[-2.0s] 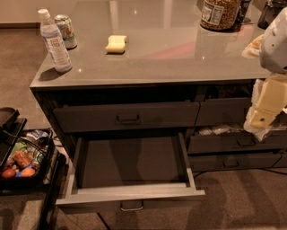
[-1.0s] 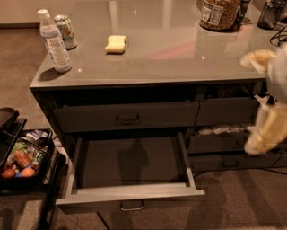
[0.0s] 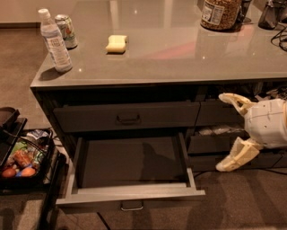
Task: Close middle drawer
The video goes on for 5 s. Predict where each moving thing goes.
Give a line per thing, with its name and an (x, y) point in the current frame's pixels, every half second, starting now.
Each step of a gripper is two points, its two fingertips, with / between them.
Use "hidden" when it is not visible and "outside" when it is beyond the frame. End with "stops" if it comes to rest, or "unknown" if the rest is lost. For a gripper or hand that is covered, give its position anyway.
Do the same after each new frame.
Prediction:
robot gripper: (220, 97)/(217, 168) (217, 110)/(213, 179) (214, 123)/(209, 190) (209, 134)/(206, 201) (202, 144)/(202, 211) (197, 150)/(198, 213) (190, 165)/(193, 224) (187, 175)/(191, 228) (183, 177)/(189, 228) (181, 182)/(188, 228) (181, 190)/(190, 228)

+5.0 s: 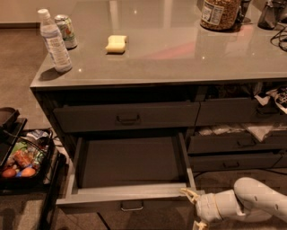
dark gray drawer with metal handle: (130, 171) (130, 171) (130, 171) (130, 171) (130, 171) (130, 171) (130, 171) (130, 171) (130, 170) (130, 168) (130, 164)
robot gripper: (181, 190)/(190, 228) (183, 199)/(192, 228) (187, 191)/(193, 228) (186, 195)/(190, 228) (181, 205)/(182, 228) (181, 213)/(181, 221) (179, 212)/(180, 215) (179, 205)/(180, 208) (179, 202)/(179, 204) (178, 199)/(178, 202) (177, 194)/(177, 196)

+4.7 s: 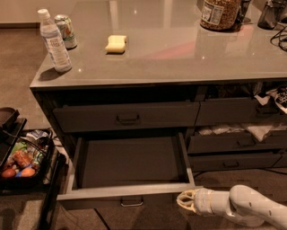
dark gray drawer with metal handle: (130, 168) (130, 162) (130, 157) (130, 156) (130, 153) (130, 148) (130, 144) (130, 140) (130, 136) (130, 133) (130, 133)
robot gripper: (177, 199)/(178, 201) (176, 191)/(177, 193) (175, 184)/(176, 186) (176, 181)/(176, 184) (176, 178)/(176, 180) (176, 172)/(176, 174) (175, 166)/(175, 168) (174, 158)/(174, 160) (171, 150)/(171, 153) (170, 147)/(170, 149) (170, 148)/(170, 150)

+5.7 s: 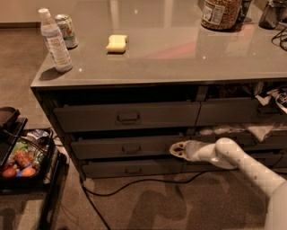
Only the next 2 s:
robot gripper: (170, 149)/(170, 151) (185, 155)/(185, 157) (198, 158)/(198, 160) (202, 162)/(202, 165) (195, 174)/(193, 177)

